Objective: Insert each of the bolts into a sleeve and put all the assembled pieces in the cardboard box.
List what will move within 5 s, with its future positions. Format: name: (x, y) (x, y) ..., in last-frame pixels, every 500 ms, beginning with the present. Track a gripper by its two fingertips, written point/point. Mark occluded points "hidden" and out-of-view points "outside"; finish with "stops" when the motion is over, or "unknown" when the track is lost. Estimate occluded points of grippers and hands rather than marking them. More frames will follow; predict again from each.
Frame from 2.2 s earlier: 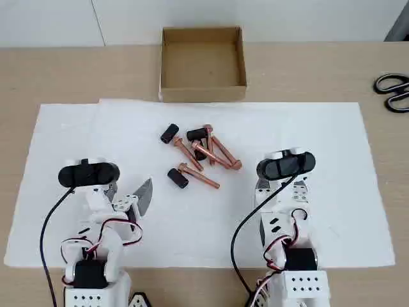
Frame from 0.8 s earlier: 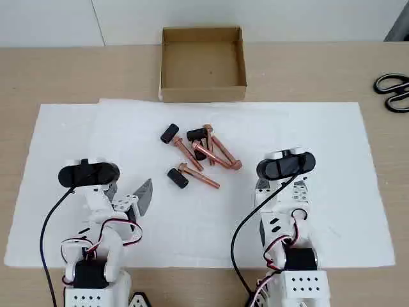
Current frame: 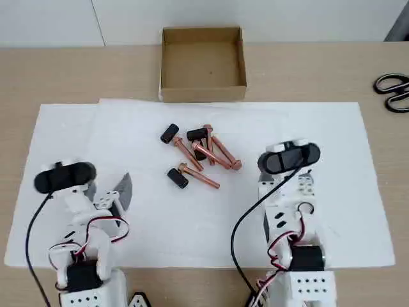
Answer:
left gripper: (92, 177)/(128, 172) (80, 178)/(117, 171) (70, 172)/(106, 162) (70, 172)/(104, 158) (75, 176)/(105, 159) (76, 178)/(105, 159) (76, 178)/(105, 159) (77, 178)/(106, 159) (77, 178)/(106, 159) (77, 178)/(106, 159) (79, 171)/(109, 154)
right gripper: (267, 163)/(302, 158) (271, 137)/(311, 129) (236, 133)/(270, 129) (187, 152)/(215, 144) (162, 175)/(187, 161) (162, 183)/(184, 169) (164, 186)/(182, 173) (165, 186)/(178, 177) (165, 186)/(177, 177) (165, 186)/(177, 177) (176, 170)/(188, 162)

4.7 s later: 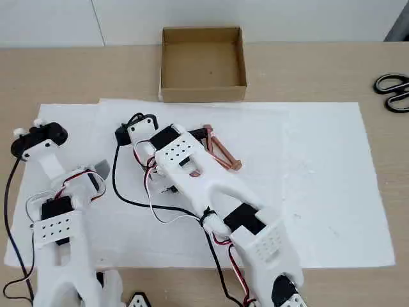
left gripper: (77, 178)/(106, 159) (80, 167)/(111, 150) (83, 155)/(116, 140) (116, 160)/(150, 144) (145, 164)/(178, 146) (153, 162)/(185, 141) (159, 160)/(190, 138) (160, 159)/(187, 140) (164, 152)/(182, 140) (172, 149)/(185, 141) (176, 148)/(187, 142)
right gripper: (165, 186)/(177, 177) (183, 160)/(196, 152) (201, 133)/(215, 127) (231, 126)/(245, 123) (255, 120)/(270, 119) stops

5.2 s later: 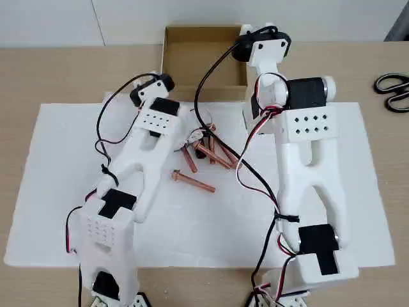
black sleeve: hidden hidden hidden hidden hidden hidden (275, 105) (270, 120) (264, 138) (258, 157) (234, 167)
copper bolt: (187, 156) (174, 147) (146, 163) (143, 171) (143, 172) (137, 162) (126, 166) (133, 157) (144, 145) (155, 132) (169, 124)
left gripper: (176, 148)/(187, 142) (169, 133)/(180, 132) (144, 154)/(155, 157) (140, 162)/(151, 165) (140, 163)/(151, 167) (135, 153)/(146, 157) (124, 155)/(136, 158) (130, 149)/(143, 151) (140, 140)/(154, 140) (150, 132)/(165, 130) (163, 123)/(179, 122)
right gripper: (255, 120)/(270, 119) (255, 120)/(270, 119) (255, 120)/(270, 119) (255, 120)/(270, 119) (255, 120)/(270, 119) (255, 120)/(270, 119) (264, 112)/(281, 110) (261, 123)/(279, 121) (255, 139)/(272, 137) (248, 155)/(265, 153) (225, 168)/(241, 164)

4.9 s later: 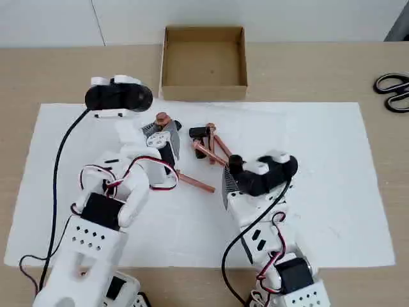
black sleeve: (236, 166) (224, 172) (224, 172) (224, 173) (223, 173) (224, 173) (223, 174) (223, 174) (223, 175) (225, 143) (230, 90)
copper bolt: (162, 123) (199, 127) (203, 119) (214, 127) (212, 128) (219, 137) (219, 143) (219, 154) (220, 165) (224, 138) (229, 86)
left gripper: (156, 123)/(171, 120) (193, 126)/(208, 127) (196, 118)/(212, 116) (208, 125)/(224, 124) (206, 126)/(222, 126) (213, 136)/(229, 136) (212, 142)/(228, 143) (212, 153)/(227, 154) (211, 163)/(226, 165) (179, 165)/(201, 166) (127, 162)/(161, 160)
right gripper: (227, 167)/(243, 162) (216, 174)/(232, 169) (215, 174)/(231, 169) (215, 175)/(231, 170) (214, 175)/(230, 170) (215, 175)/(231, 170) (215, 176)/(231, 171) (215, 176)/(231, 171) (215, 176)/(231, 171) (218, 145)/(233, 140) (222, 92)/(237, 89)

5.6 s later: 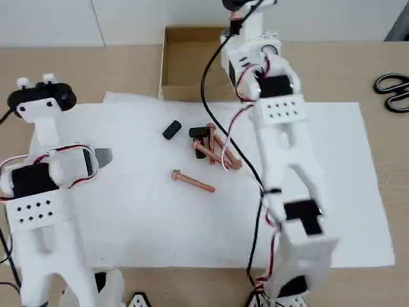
black sleeve: (235, 27) (232, 43) (229, 58) hidden hidden hidden (231, 73) stops
copper bolt: (235, 24) (232, 41) (229, 57) hidden hidden hidden (231, 72) stops
left gripper: (64, 159)/(112, 153) (65, 161)/(113, 156) (66, 163)/(114, 159) (67, 165)/(115, 161) (67, 165)/(115, 162) (74, 166)/(121, 164) (74, 174)/(120, 172) (66, 189)/(109, 183) stops
right gripper: (228, 29)/(242, 27) (225, 43)/(243, 40) (222, 57)/(243, 53) (220, 28)/(254, 22) (203, 46)/(241, 35) (181, 74)/(218, 62) (164, 99)/(198, 87) (158, 118)/(187, 109) (159, 125)/(185, 123) (159, 127)/(184, 126) (158, 128)/(183, 129)

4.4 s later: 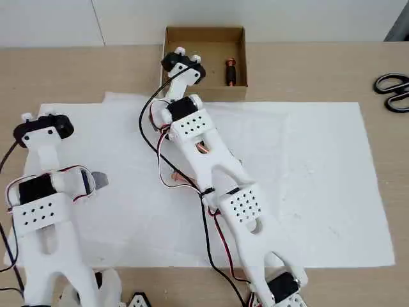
right gripper: (159, 126)/(185, 125) (158, 128)/(183, 129) (156, 130)/(181, 131) (153, 132)/(179, 131) (151, 133)/(177, 131) (150, 134)/(176, 130) (150, 133)/(177, 127) (153, 127)/(180, 122) (155, 127)/(180, 122) (155, 130)/(179, 125) (157, 131)/(178, 126)

